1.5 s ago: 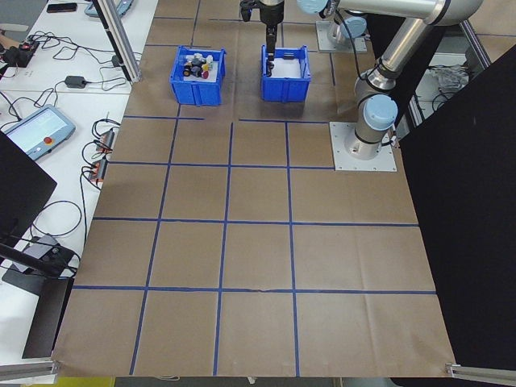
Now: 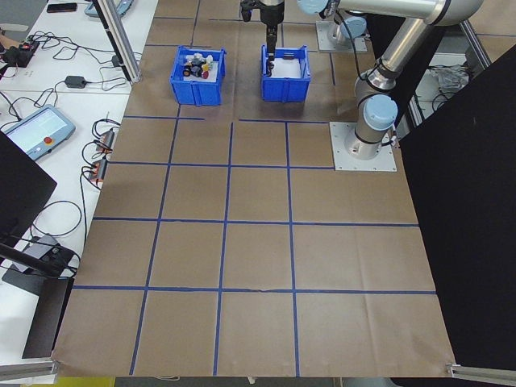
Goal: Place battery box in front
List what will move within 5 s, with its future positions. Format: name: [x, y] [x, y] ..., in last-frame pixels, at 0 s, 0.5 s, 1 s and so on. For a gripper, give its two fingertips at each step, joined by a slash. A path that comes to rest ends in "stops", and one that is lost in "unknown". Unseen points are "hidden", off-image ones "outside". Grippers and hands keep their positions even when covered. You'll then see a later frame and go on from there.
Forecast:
blue bin with colored buttons: [198, 75] [198, 75] [198, 75] [198, 75] [198, 75] [198, 75] [198, 75] [198, 75] [195, 72] [191, 67] [187, 61]
left gripper: outside outside outside outside outside outside [211, 50]/[233, 52] [210, 63]/[231, 65] [209, 66]/[226, 67] [209, 59]/[219, 60] [208, 52]/[212, 53]
right gripper: [271, 61]/[271, 46] [272, 60]/[271, 45] [273, 59]/[272, 44] [287, 56]/[277, 44] [301, 54]/[283, 44] [314, 57]/[292, 51] [320, 60]/[298, 57] [320, 63]/[299, 61] [318, 65]/[301, 63] [314, 65]/[303, 64] [310, 66]/[305, 65]

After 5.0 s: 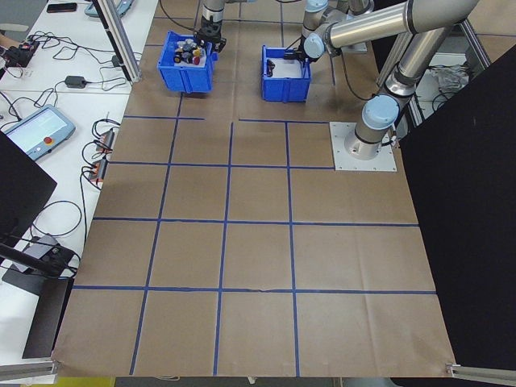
blue bin with colored buttons: [187, 62] [191, 42] [196, 22] [200, 2] [211, 1] [223, 0] [233, 0] [237, 2] [249, 11] [260, 21] [265, 31]
blue bin with dark batteries: [285, 73] [273, 76] [260, 79] [247, 82] [230, 78] [213, 74] [199, 70] stops
left gripper: [208, 52]/[212, 53] outside outside outside outside outside outside outside outside [280, 13]/[283, 13] [284, 22]/[288, 22]
right gripper: [310, 65]/[306, 65] [298, 69]/[294, 68] [286, 72]/[282, 71] [275, 75]/[270, 74] [257, 70]/[253, 69] [238, 65]/[234, 64] [226, 61]/[219, 60] [233, 62]/[216, 58] [243, 58]/[226, 50] [253, 56]/[238, 43] [260, 63]/[253, 48]

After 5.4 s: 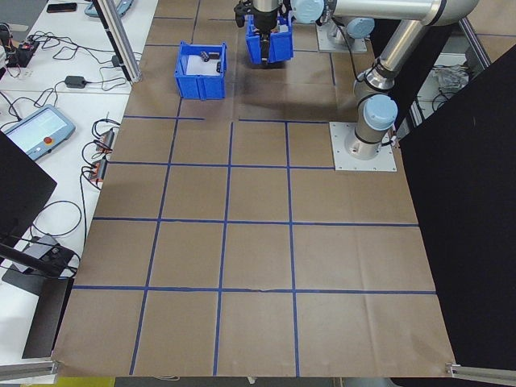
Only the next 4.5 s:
blue bin with colored buttons: [269, 38] [271, 45] [272, 52] [273, 59] [274, 62] stops
left gripper: [288, 28]/[291, 28] [289, 34]/[293, 34] [289, 40]/[295, 40] [290, 46]/[297, 47] [285, 40]/[298, 43] [279, 33]/[298, 38] outside outside outside outside

